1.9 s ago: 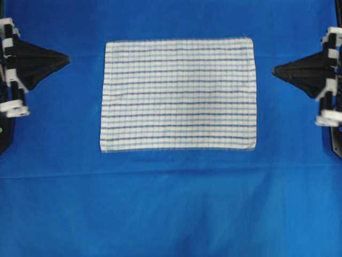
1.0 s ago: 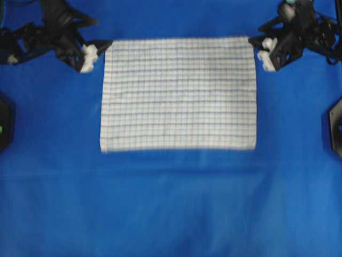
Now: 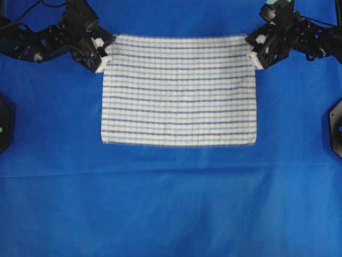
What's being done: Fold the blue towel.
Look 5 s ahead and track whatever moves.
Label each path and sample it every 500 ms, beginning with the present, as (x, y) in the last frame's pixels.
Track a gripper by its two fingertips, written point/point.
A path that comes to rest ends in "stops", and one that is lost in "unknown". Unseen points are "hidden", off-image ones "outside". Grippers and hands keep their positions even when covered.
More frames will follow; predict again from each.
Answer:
blue-striped white towel: (179, 90) (179, 85) (179, 91) (179, 108) (179, 113) (180, 114) (180, 114) (180, 114) (180, 114) (180, 114) (180, 111)
robot's left gripper: (114, 38)/(115, 41) (111, 28)/(113, 30) (106, 47)/(108, 50) (107, 87)/(108, 90) (108, 116)/(108, 119) (108, 116)/(108, 120) (106, 99)/(108, 124) (101, 76)/(106, 100) (104, 81)/(110, 103) (107, 87)/(110, 96) (106, 92)/(106, 94)
robot's right gripper: (247, 41)/(254, 34) (248, 29)/(255, 21) (249, 43)/(255, 36) (256, 84)/(260, 75) (261, 104)/(264, 94) (256, 112)/(259, 102) (248, 116)/(256, 88) (248, 95)/(261, 69) (245, 99)/(258, 76) (245, 93)/(254, 77) (246, 89)/(251, 80)

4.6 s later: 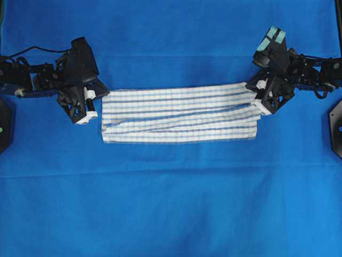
blue-striped white towel: (180, 114) (180, 110) (185, 88) (189, 74) (189, 74) (191, 65) (190, 71) (220, 80) (213, 84) (207, 88) (201, 89)
robot's left gripper: (108, 90)/(109, 93) (107, 90)/(107, 92) (108, 72)/(108, 75) (99, 69)/(100, 72) (122, 102)/(122, 105) (168, 138)/(168, 141) (197, 152)/(197, 155) (228, 157)/(228, 160) (237, 162)/(237, 164) (192, 158)/(192, 161) (187, 151)/(186, 157)
robot's right gripper: (247, 90)/(252, 81) (245, 87)/(250, 78) (251, 65)/(257, 55) (265, 55)/(271, 44) (244, 36)/(250, 27) outside outside outside (230, 7)/outside (188, 10)/(194, 1) (183, 17)/outside

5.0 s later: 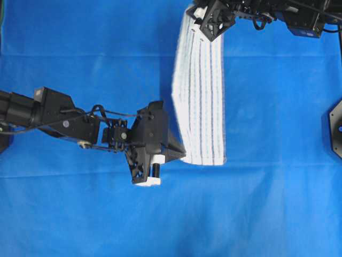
blue-striped white towel: (201, 89) (195, 92) (195, 92) (195, 92) (195, 92) (195, 92) (195, 91) (196, 89) (195, 82) (195, 81) (195, 89)
robot's left gripper: (187, 151)/(186, 157) (162, 122)/(161, 155) (137, 65)/(143, 97) (131, 58)/(138, 90) (141, 42)/(151, 73) (158, 8)/(175, 36) (171, 11)/(187, 35) (178, 24)/(180, 27) (179, 18)/(180, 20) outside/(176, 1) outside/(180, 2)
robot's right gripper: (183, 17)/outside (196, 24)/outside (221, 57)/(234, 29) (234, 72)/(245, 42) (229, 49)/(245, 21) (217, 30)/(237, 8) (211, 32)/(230, 13) (216, 28)/(223, 21) (217, 23)/(224, 16) (221, 1)/outside (223, 5)/outside

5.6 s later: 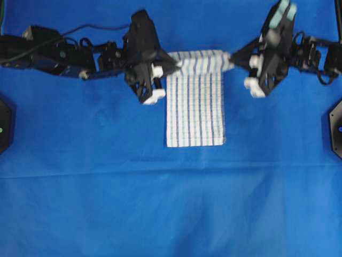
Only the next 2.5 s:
blue-striped white towel: (196, 98) (195, 106) (194, 109) stops
robot's left gripper: (181, 62)/(182, 65) (178, 113)/(178, 117) (175, 122)/(175, 126) (173, 111)/(174, 132) (161, 100)/(162, 127) (116, 89)/(116, 119)
robot's right gripper: (230, 61)/(236, 51) (226, 109)/(228, 97) (226, 121)/(228, 110) (216, 132)/(222, 104) (221, 127)/(226, 97) (266, 112)/(269, 77)

